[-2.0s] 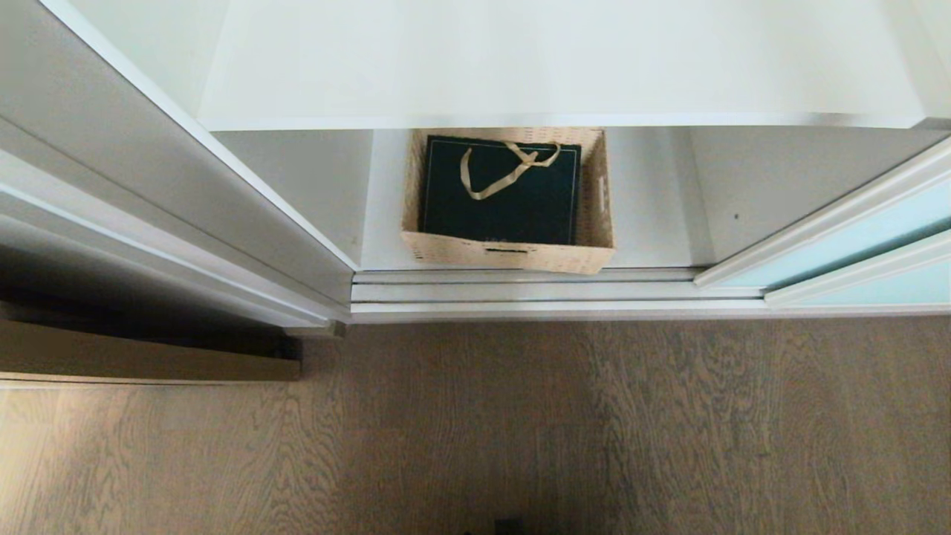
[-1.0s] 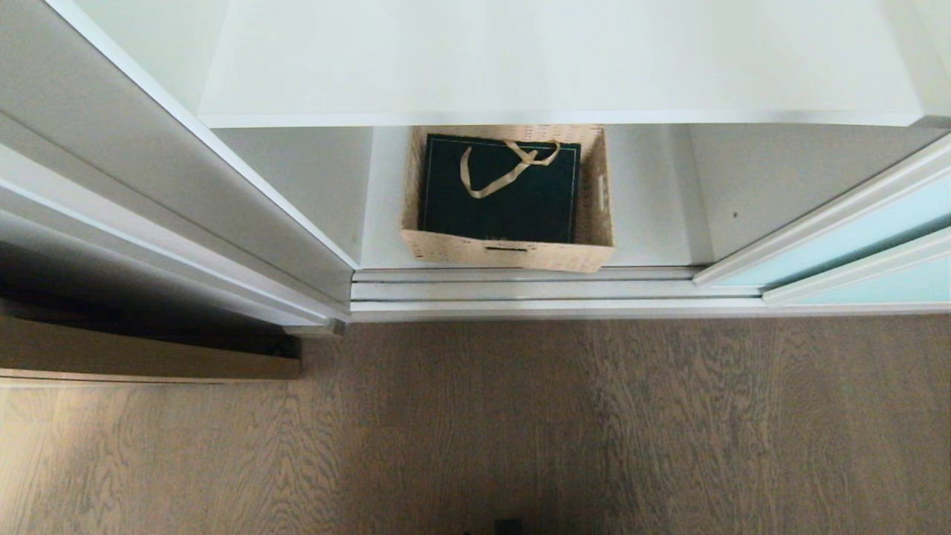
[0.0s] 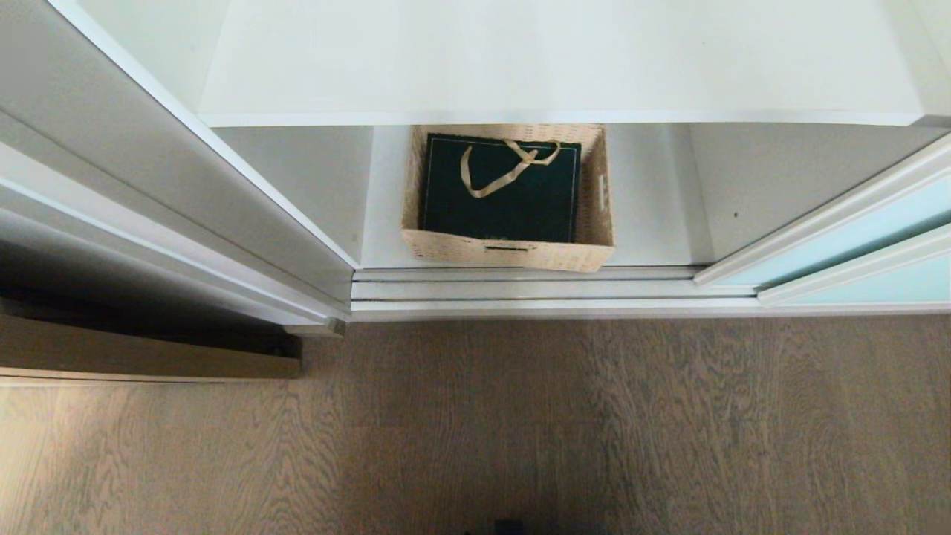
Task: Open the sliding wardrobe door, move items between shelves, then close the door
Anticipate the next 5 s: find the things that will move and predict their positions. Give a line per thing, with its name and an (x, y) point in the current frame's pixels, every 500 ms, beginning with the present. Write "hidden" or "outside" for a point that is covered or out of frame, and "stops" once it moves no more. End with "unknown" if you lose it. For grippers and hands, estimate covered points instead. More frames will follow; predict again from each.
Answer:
frosted glass sliding door: (883, 276) (883, 276) (883, 276) (883, 276) (883, 276) (881, 275) (879, 273) (874, 269) (852, 243) (824, 205) (772, 162)

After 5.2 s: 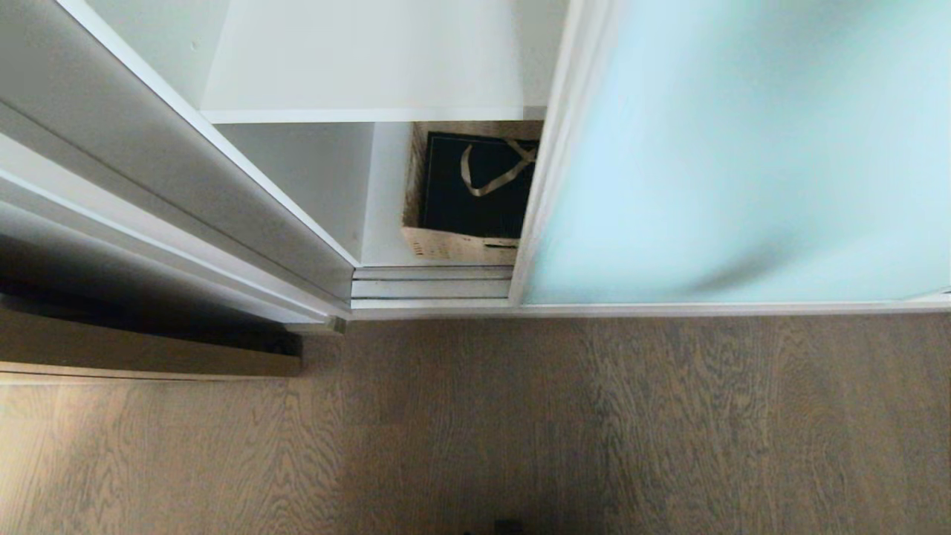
frosted glass sliding door: (743, 153) (674, 146) (604, 136) (547, 130) (513, 129) (516, 129) (520, 129) (520, 129) (518, 129) (503, 128) (503, 126)

